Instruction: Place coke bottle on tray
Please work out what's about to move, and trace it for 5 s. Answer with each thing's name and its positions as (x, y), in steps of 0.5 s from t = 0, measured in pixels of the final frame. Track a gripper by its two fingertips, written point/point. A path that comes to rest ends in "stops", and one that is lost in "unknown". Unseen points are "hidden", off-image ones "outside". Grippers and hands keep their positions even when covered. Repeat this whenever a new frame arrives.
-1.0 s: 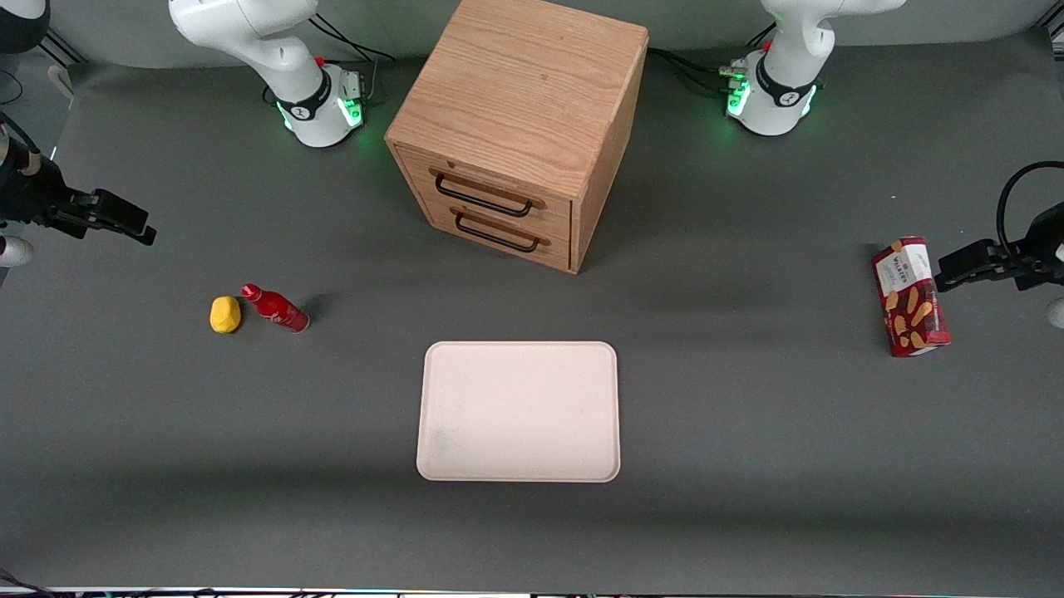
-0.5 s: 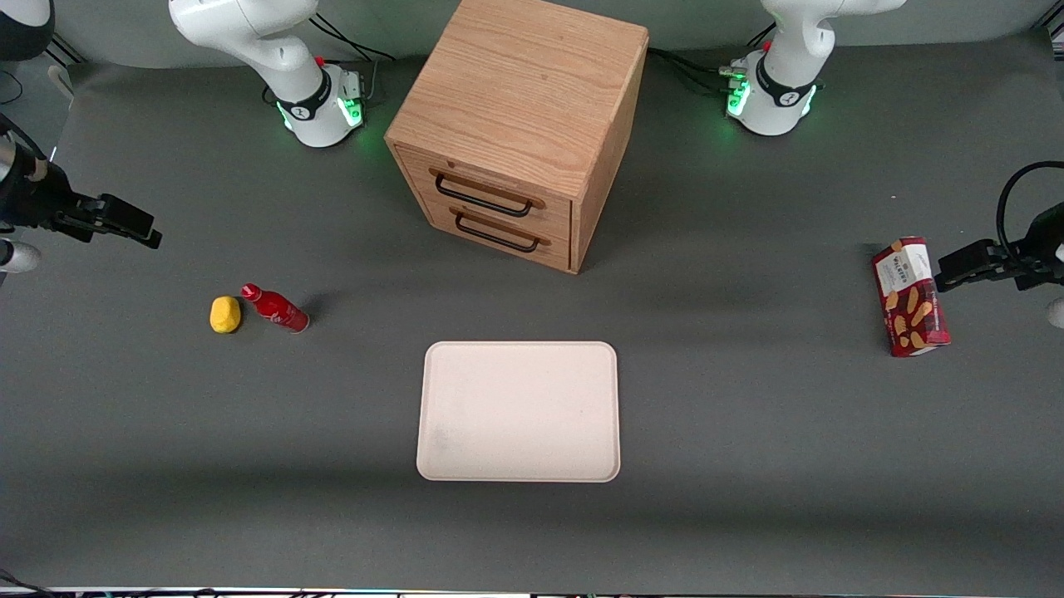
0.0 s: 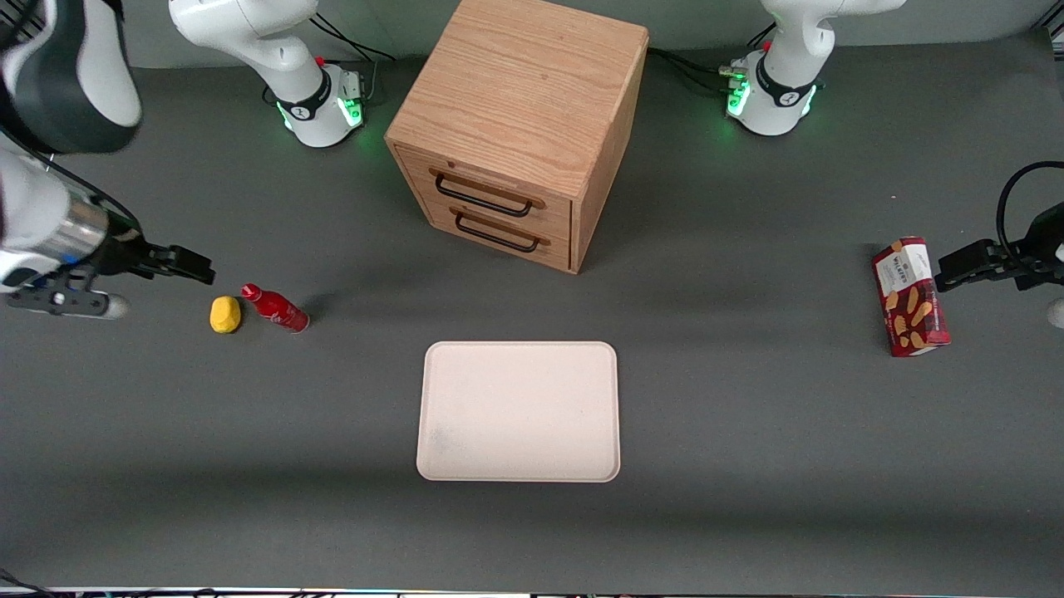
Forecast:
red coke bottle: (278, 309) (278, 309) (278, 309) (278, 309) (277, 309) (264, 316) (246, 318) (265, 345) (318, 397) (382, 437) (429, 455)
gripper: (158, 274)/(212, 279) (213, 289)/(260, 290) (231, 289)/(275, 290) (238, 293)/(274, 293) (251, 295)/(265, 295) (241, 304)/(256, 304) (203, 301)/(221, 300) (189, 302)/(212, 299) (273, 374)/(295, 369) (354, 427)/(374, 420) (401, 443)/(418, 436)

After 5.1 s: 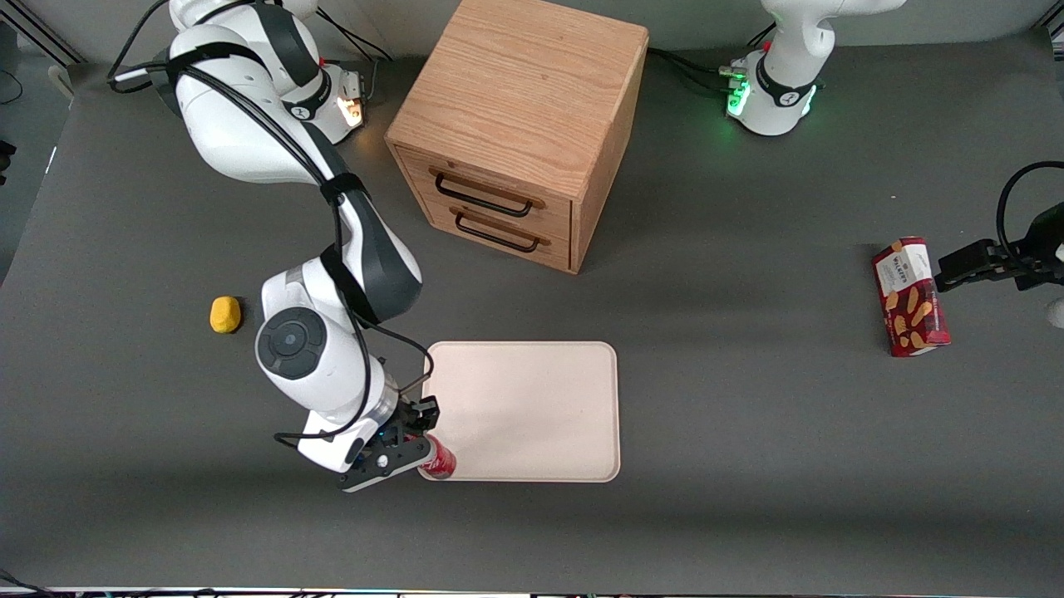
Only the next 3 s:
gripper: (404, 443)/(422, 436) (416, 437)/(433, 431) (417, 432)/(434, 427) (404, 436)/(449, 428) (390, 442)/(443, 434) (290, 400)/(345, 402) (181, 294)/(233, 303)

